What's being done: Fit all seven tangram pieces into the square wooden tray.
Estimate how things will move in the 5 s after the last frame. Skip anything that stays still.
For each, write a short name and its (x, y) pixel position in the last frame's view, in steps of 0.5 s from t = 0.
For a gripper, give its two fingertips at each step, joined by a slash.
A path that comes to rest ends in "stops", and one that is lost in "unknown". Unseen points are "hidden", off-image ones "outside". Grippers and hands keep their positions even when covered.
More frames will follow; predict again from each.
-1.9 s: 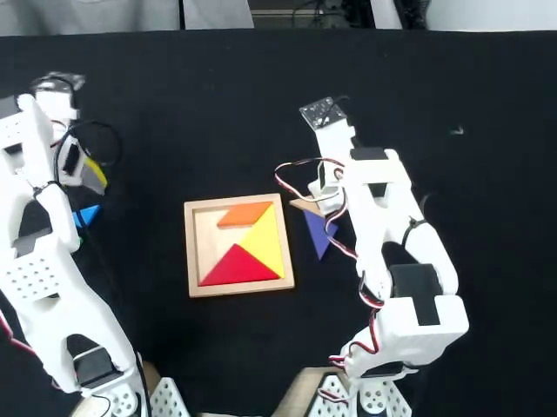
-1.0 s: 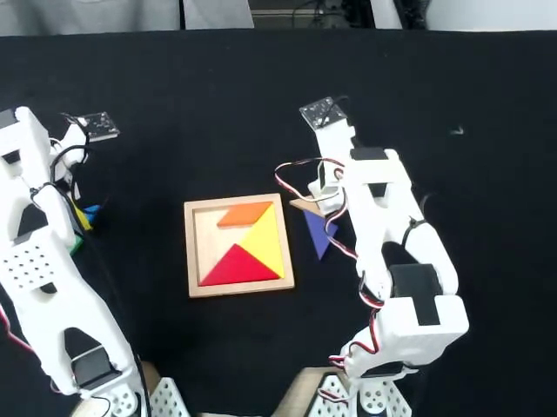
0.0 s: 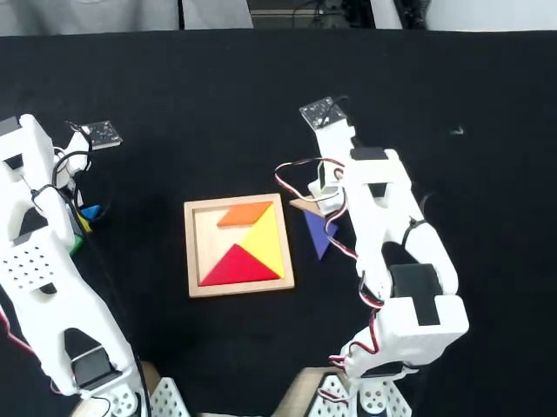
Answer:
small blue triangle: (87, 214) (85, 213) (130, 141) (130, 141) (130, 141) (132, 151) (135, 160) (138, 167) (143, 173) (146, 177) (146, 177)
left gripper: (89, 233)/(72, 211) (88, 231)/(72, 211) (85, 222)/(70, 210) (109, 122)/(87, 127) (132, 137)/(109, 142) (128, 143)/(105, 146) (123, 150)/(102, 151) (132, 156)/(107, 160) (151, 164)/(118, 171) (167, 170)/(129, 182) (174, 172)/(138, 186)

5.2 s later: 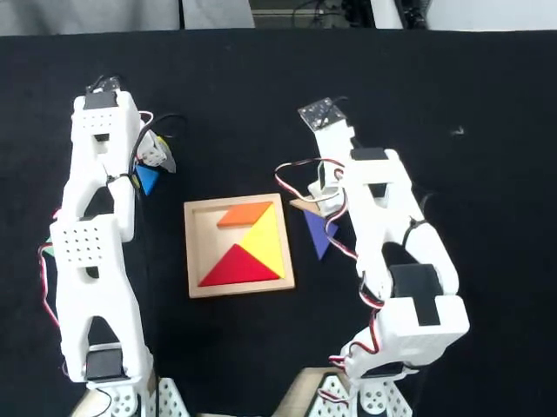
left gripper: (174, 172)/(138, 186) (167, 175)/(142, 182) (164, 180)/(138, 185) (165, 180)/(136, 186) (166, 181)/(134, 187) (166, 182)/(135, 187) (186, 176)/(152, 182) (176, 177)/(144, 184) (171, 179)/(140, 184) (175, 181)/(143, 184) (178, 182)/(145, 184)

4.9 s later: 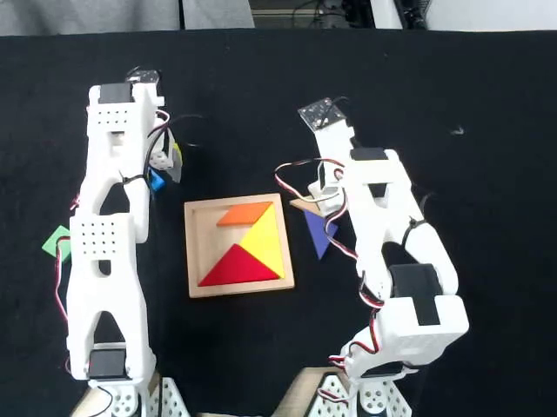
small blue triangle: (153, 181) (153, 181) (153, 181) (147, 185) (147, 187) (149, 187) (160, 203) (179, 229) (197, 255) (202, 263) (201, 264)
left gripper: (178, 182)/(145, 184) (178, 182)/(145, 184) (178, 182)/(145, 184) (170, 187)/(138, 187) (165, 188)/(139, 188) (162, 189)/(142, 189) (170, 204)/(153, 204) (187, 230)/(169, 229) (205, 255)/(186, 254) (210, 263)/(191, 262) (208, 263)/(188, 262)

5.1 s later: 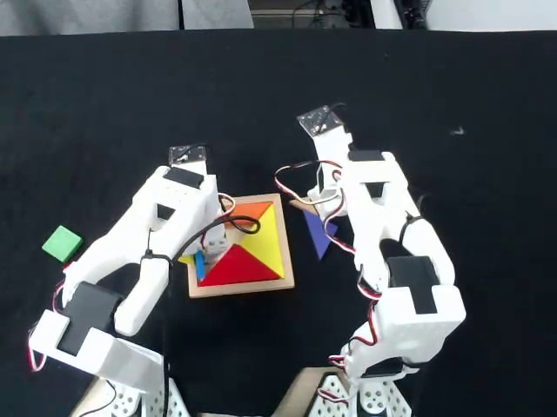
small blue triangle: (200, 264) (202, 264) (206, 262) (209, 259) (210, 258) (207, 266) (207, 266) (201, 272) stops
left gripper: (207, 263)/(187, 262) (212, 264)/(189, 261) (219, 261)/(193, 260) (228, 248)/(199, 246) (235, 244)/(207, 242) (233, 253)/(205, 249) (220, 248)/(191, 245) (214, 258)/(187, 250) (213, 236)/(187, 227) (156, 213)/(128, 213) (119, 252)/(92, 260)
right gripper: (326, 219)/(348, 210) (326, 219)/(348, 210) (326, 219)/(348, 210) (326, 219)/(348, 210) (326, 219)/(348, 210) (326, 219)/(348, 210) (326, 219)/(348, 210) (326, 219)/(348, 210) (326, 219)/(348, 210) (329, 215)/(352, 207) (315, 221)/(336, 210)

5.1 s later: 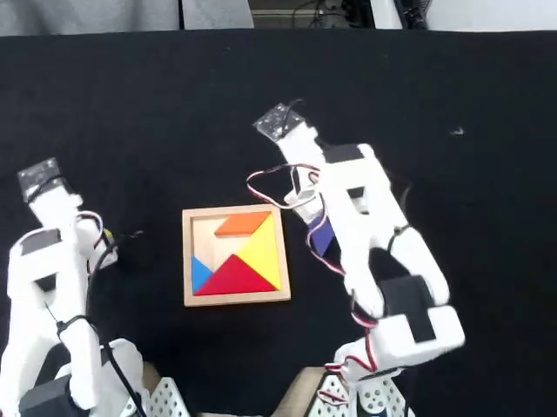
right gripper: (311, 223)/(332, 211) (309, 227)/(330, 213) (309, 227)/(329, 212) (310, 225)/(330, 211) (309, 210)/(328, 197) (316, 236)/(335, 221) (314, 234)/(334, 217) (317, 209)/(338, 193) (326, 210)/(346, 196) (329, 247)/(351, 232) (316, 251)/(345, 235)

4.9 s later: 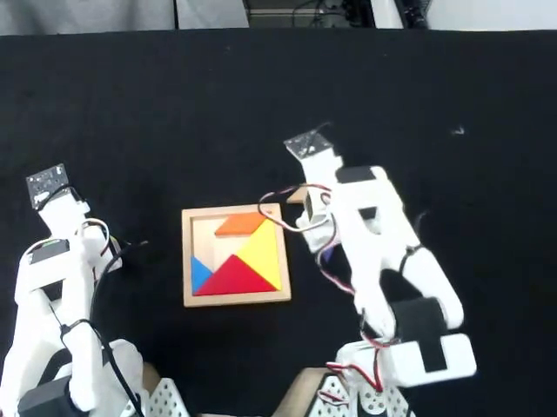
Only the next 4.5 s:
purple triangle: (325, 234) (327, 234) (327, 230) (308, 226) (244, 224) (231, 223) (218, 222) (208, 224) (202, 226) (198, 227)
left gripper: (120, 266)/(94, 276) (120, 266)/(94, 276) (120, 266)/(94, 276) (116, 269)/(90, 280) (94, 282)/(71, 296) (78, 293)/(56, 309) (62, 304)/(42, 321) stops
right gripper: (317, 254)/(346, 236) (312, 242)/(341, 228) (314, 237)/(339, 225) (299, 233)/(319, 218) (251, 238)/(252, 213) (238, 236)/(233, 211) (225, 234)/(214, 209) (218, 235)/(203, 213) (212, 236)/(197, 214) (208, 237)/(193, 215)

